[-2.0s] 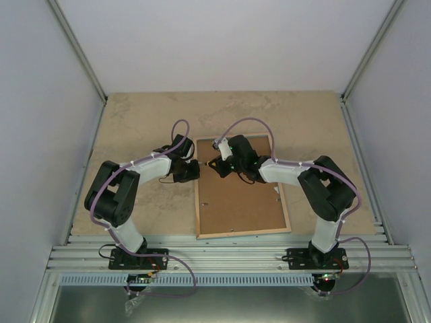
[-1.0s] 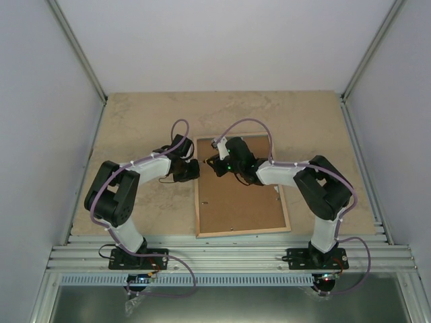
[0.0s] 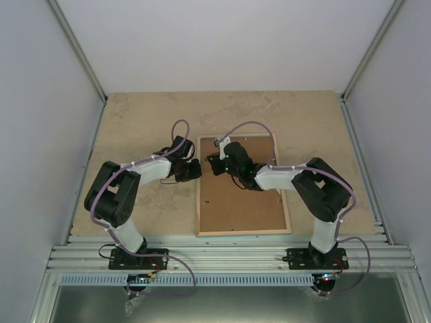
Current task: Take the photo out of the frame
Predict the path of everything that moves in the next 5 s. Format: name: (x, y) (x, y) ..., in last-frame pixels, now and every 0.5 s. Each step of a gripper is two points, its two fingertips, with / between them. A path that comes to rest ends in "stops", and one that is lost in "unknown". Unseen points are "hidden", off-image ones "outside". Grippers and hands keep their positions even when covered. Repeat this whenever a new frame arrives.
wooden picture frame with brown backing: (240, 183) (240, 185) (240, 186) (240, 186) (240, 186) (240, 186) (239, 186) (233, 178) (229, 172) stops
yellow and black screwdriver: (212, 158) (224, 145) (220, 147) (213, 152) (213, 156) (217, 159) (224, 159) (233, 158) (240, 156) (242, 157) (246, 159)
robot's left gripper: (197, 176)/(201, 175) (197, 178)/(201, 177) (197, 179)/(200, 178) (197, 179)/(200, 178) (197, 179)/(200, 178) (197, 179)/(200, 178) (195, 180)/(199, 179) (190, 189)/(193, 187) (187, 192)/(195, 181) (174, 150)/(192, 145) (177, 141)/(195, 142)
robot's right gripper: (209, 156)/(212, 155) (220, 141)/(223, 140) (215, 147)/(218, 146) (208, 154)/(211, 152) (208, 156)/(211, 154) (212, 160)/(215, 158) (219, 159)/(222, 157) (231, 157)/(234, 155) (236, 156)/(239, 154) (238, 157)/(241, 155) (241, 159)/(244, 157)

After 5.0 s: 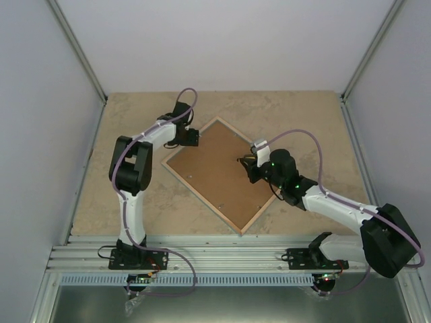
wooden picture frame with brown backing: (229, 172) (229, 172) (236, 158) (240, 164) (245, 171) (249, 176) stops
yellow and black screwdriver: (246, 159) (246, 159) (246, 159) (241, 162) (236, 164) (230, 165) (223, 164) (218, 164) (212, 164) stops
robot's left gripper: (177, 141)/(195, 142) (182, 142)/(192, 142) (183, 150)/(187, 150) (185, 166)/(189, 165) (194, 179)/(197, 178) (194, 183)/(199, 182) stops
robot's right gripper: (241, 159)/(244, 157) (242, 160)/(245, 158) (241, 160)/(245, 158) (239, 162)/(242, 159) (234, 166)/(237, 164) (224, 166)/(227, 164) (212, 163)/(214, 161) (207, 162)/(210, 160) stops

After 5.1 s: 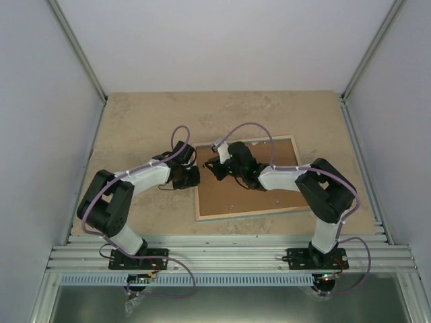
wooden picture frame with brown backing: (249, 176) (249, 176) (251, 176) (252, 176) (252, 176) (251, 175) (244, 172) (240, 170) stops
yellow and black screwdriver: (211, 164) (211, 164) (214, 167) (217, 166) (222, 165) (236, 163) (239, 161) (242, 160) (246, 161) stops
robot's left gripper: (195, 183)/(198, 183) (195, 183)/(198, 183) (197, 182)/(200, 182) (197, 182)/(200, 181) (197, 182)/(200, 181) (197, 183)/(200, 182) (194, 195)/(197, 192) (184, 168)/(199, 161) (180, 151)/(197, 152) (187, 151)/(200, 153) (186, 151)/(199, 153)
robot's right gripper: (206, 164)/(209, 162) (206, 165)/(208, 163) (209, 168)/(211, 166) (213, 166)/(216, 164) (217, 166)/(220, 164) (232, 163)/(235, 161) (236, 160)/(239, 158) (238, 159)/(241, 158) (242, 161)/(245, 159) stops

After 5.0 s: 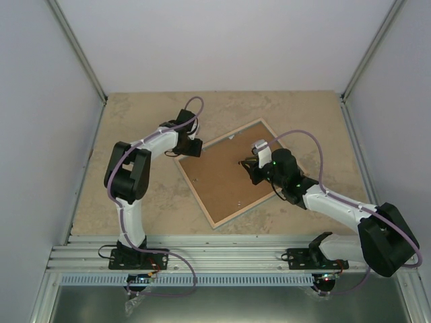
wooden picture frame with brown backing: (240, 170) (240, 170) (240, 168) (240, 162) stops
yellow and black screwdriver: (247, 161) (246, 162) (245, 165) (243, 164) (236, 165) (225, 166) (220, 167) (219, 167) (219, 169) (220, 171) (224, 170)
robot's left gripper: (186, 151)/(199, 153) (185, 151)/(198, 152) (187, 155)/(197, 156) (189, 169)/(195, 169) (198, 182)/(202, 181) (201, 185)/(205, 184) stops
robot's right gripper: (243, 162)/(246, 160) (241, 163)/(244, 161) (241, 165)/(243, 163) (239, 165)/(242, 163) (232, 166)/(235, 164) (217, 167)/(220, 165) (214, 167)/(216, 165) (213, 169)/(216, 167) (213, 170)/(215, 168) (214, 173)/(216, 171) (217, 171)/(220, 169)

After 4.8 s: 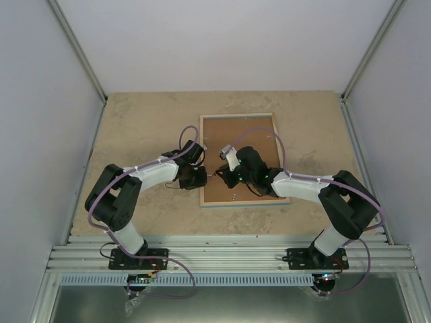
wooden picture frame with brown backing: (241, 159) (241, 159) (241, 159) (241, 159) (241, 161) (241, 164) (244, 178) (246, 187) stops
yellow and black screwdriver: (221, 172) (230, 167) (239, 163) (243, 161) (244, 161) (244, 161) (236, 159) (228, 158) (223, 159) stops
robot's left gripper: (201, 185)/(204, 184) (201, 185)/(204, 184) (191, 177)/(202, 174) (194, 155)/(206, 152) (197, 154)/(204, 152) (198, 158)/(202, 158) (202, 176)/(206, 175) (203, 181)/(207, 180) stops
robot's right gripper: (217, 172)/(220, 169) (219, 169)/(222, 167) (233, 161)/(236, 160) (239, 161)/(242, 159) (241, 161)/(244, 159) (240, 162)/(243, 160) (232, 158)/(235, 156) (220, 158)/(223, 157) (217, 159)/(220, 158) stops

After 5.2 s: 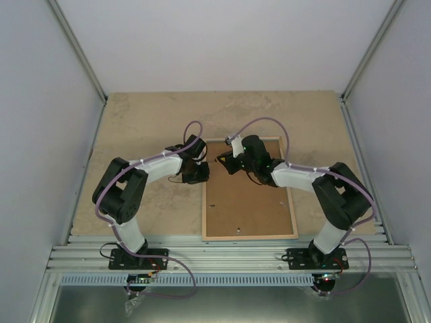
yellow and black screwdriver: (224, 158) (222, 163) (222, 163) (221, 162) (221, 160) (221, 160) (224, 157) (227, 157) (234, 155) (244, 155) (248, 154)
robot's left gripper: (203, 181)/(207, 180) (203, 181)/(207, 180) (203, 181)/(207, 180) (203, 181)/(207, 180) (203, 181)/(207, 180) (203, 181)/(207, 180) (203, 181)/(207, 180) (203, 181)/(207, 180) (203, 182)/(206, 181) (198, 193)/(201, 190) (196, 189)/(206, 179)
robot's right gripper: (218, 158)/(221, 156) (216, 163)/(219, 162) (216, 163)/(219, 161) (216, 161)/(219, 160) (215, 159)/(218, 158) (216, 159)/(219, 157) (220, 156)/(223, 154) (220, 157)/(223, 156) (228, 155)/(231, 154) (239, 154)/(242, 153) (244, 154)/(247, 152)

